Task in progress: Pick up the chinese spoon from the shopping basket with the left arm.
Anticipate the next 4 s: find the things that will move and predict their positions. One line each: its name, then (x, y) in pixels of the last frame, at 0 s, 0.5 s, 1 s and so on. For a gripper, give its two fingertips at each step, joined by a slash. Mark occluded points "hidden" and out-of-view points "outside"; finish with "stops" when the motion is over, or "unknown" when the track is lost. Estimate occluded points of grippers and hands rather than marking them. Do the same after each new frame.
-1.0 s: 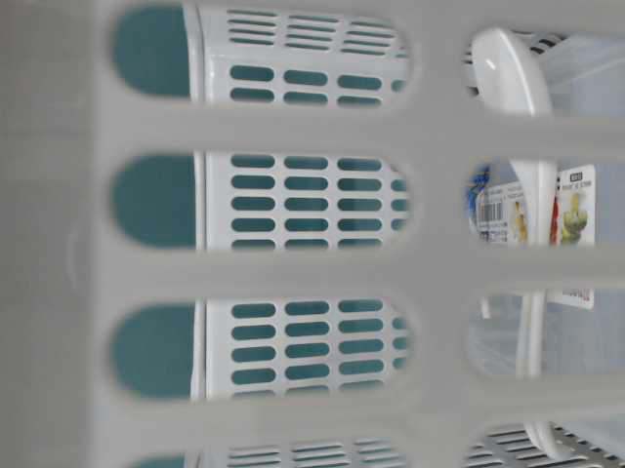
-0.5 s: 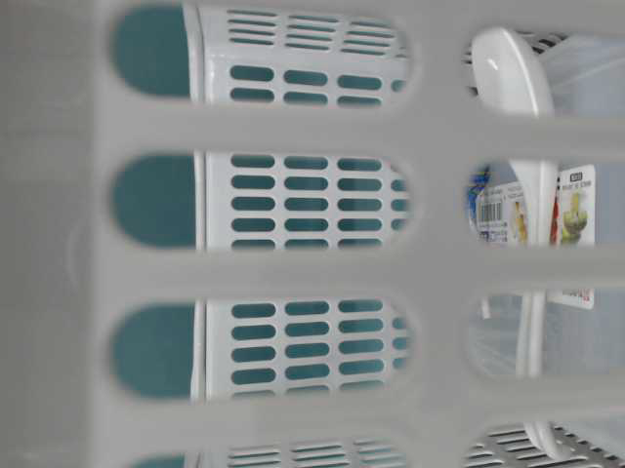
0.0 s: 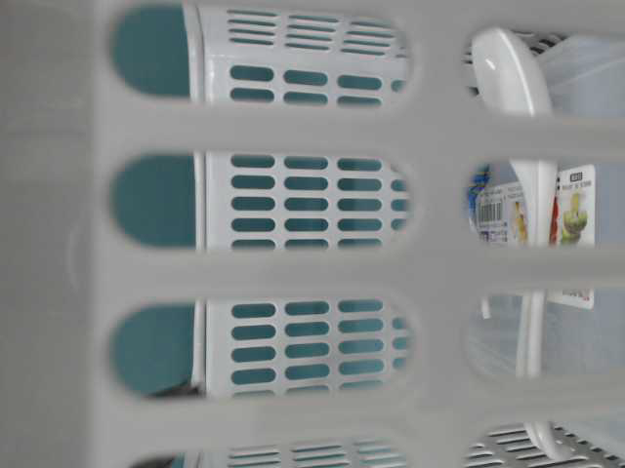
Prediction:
white chinese spoon: (528, 222) (528, 222) (528, 222) (541, 219) (363, 215) hidden hidden hidden hidden
black robot gripper: (203, 404)/(189, 385) (357, 338)/(335, 307) (525, 266)/(462, 246) (590, 230)/(534, 218) (400, 212)/(375, 203) outside outside outside outside

